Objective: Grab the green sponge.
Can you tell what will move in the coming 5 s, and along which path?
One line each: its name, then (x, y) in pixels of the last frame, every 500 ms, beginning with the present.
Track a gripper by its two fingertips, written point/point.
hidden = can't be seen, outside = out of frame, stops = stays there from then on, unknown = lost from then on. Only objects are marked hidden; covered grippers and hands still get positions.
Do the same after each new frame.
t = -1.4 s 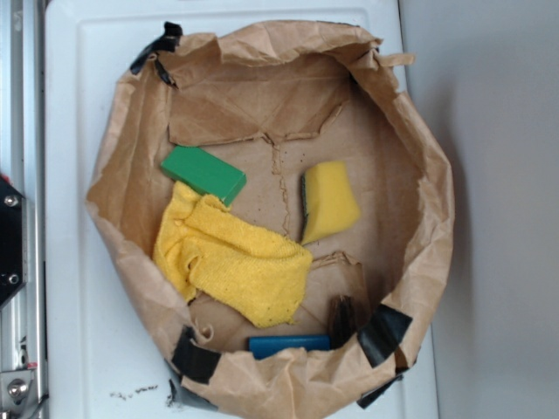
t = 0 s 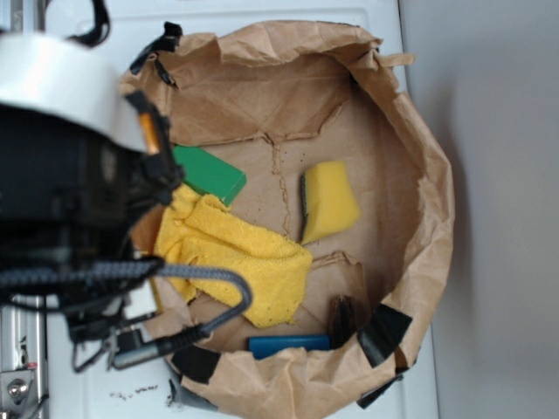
yellow sponge with green scouring side: (329, 200) (329, 200) (329, 200) (329, 200) hidden hidden hidden hidden hidden hidden (339, 148)
black robot gripper: (148, 131)/(141, 297) (191, 80)/(222, 227) (335, 87)/(348, 206) (345, 101)/(352, 218) (340, 116)/(345, 228) (335, 130)/(337, 238) (336, 147)/(332, 240) (336, 166)/(328, 235) (335, 187)/(328, 216) (338, 170)/(332, 203) (342, 122)/(339, 164)

